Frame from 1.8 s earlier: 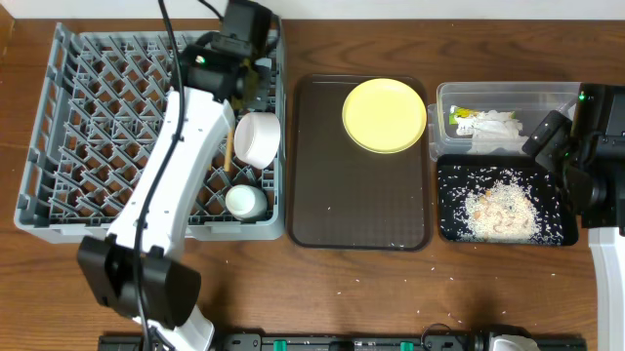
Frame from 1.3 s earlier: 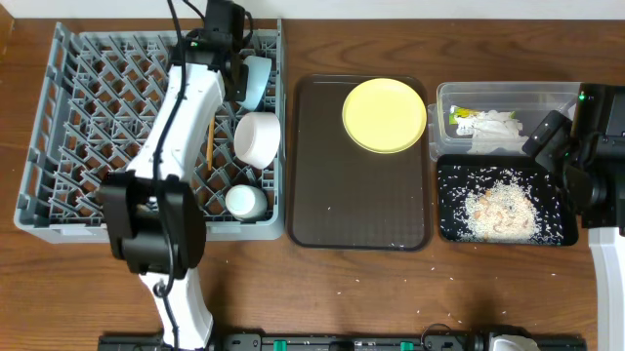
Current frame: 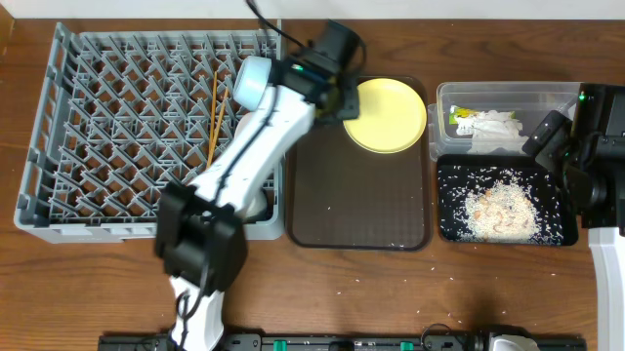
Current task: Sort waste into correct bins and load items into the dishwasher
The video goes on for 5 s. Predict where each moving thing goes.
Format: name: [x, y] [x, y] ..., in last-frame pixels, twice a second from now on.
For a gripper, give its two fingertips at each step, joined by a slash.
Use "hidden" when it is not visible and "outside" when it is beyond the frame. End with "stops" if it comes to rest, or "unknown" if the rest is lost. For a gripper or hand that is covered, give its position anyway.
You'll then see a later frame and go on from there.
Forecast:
yellow plate: [384, 115] [384, 115] [384, 115] [388, 117] [393, 123] [393, 128] [389, 129] [382, 124] [379, 117] [369, 101] [320, 62]
robot's left gripper: [330, 110]/[351, 107] [332, 139]/[352, 131] [344, 140]/[365, 132] [354, 138]/[355, 138] [353, 140]/[355, 139] [353, 140]/[354, 139] [346, 130]/[347, 130] [341, 115]/[342, 115] [339, 108]/[340, 108] [327, 80]/[329, 81] [283, 56]/[285, 56]

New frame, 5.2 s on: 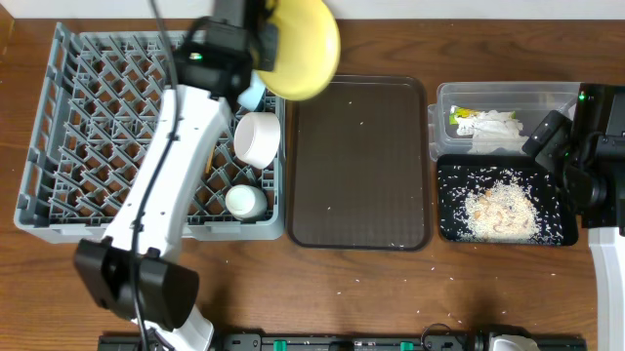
yellow plate: [296, 45] [248, 41] [201, 38] [198, 46] [206, 54] stops
robot's left gripper: [242, 31]/[244, 32] [166, 10]/[167, 10] [139, 13]/[141, 13] [147, 28]/[148, 28] [158, 27]/[177, 32] [154, 24]/[179, 28] [121, 34]/[163, 28] [117, 91]/[165, 80] [123, 152]/[170, 133] [185, 171]/[226, 160] [191, 173]/[234, 166]

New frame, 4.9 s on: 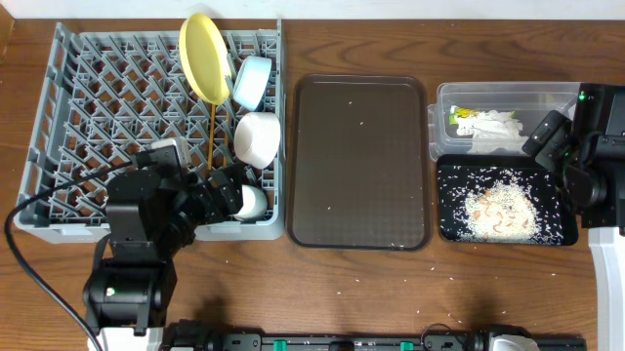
robot's left gripper: [195, 175]/[237, 165] [162, 158]/[211, 153] [149, 196]/[197, 188] [154, 205]/[201, 198] stops
robot's right gripper: [551, 134]/[609, 170] [551, 134]/[609, 170] [551, 134]/[609, 170] [551, 134]/[609, 170] [551, 134]/[609, 170] [551, 134]/[609, 170] [535, 93]/[593, 120] [486, 157]/[541, 167] [479, 187]/[531, 195] [462, 197]/[512, 201] [461, 197]/[511, 201]

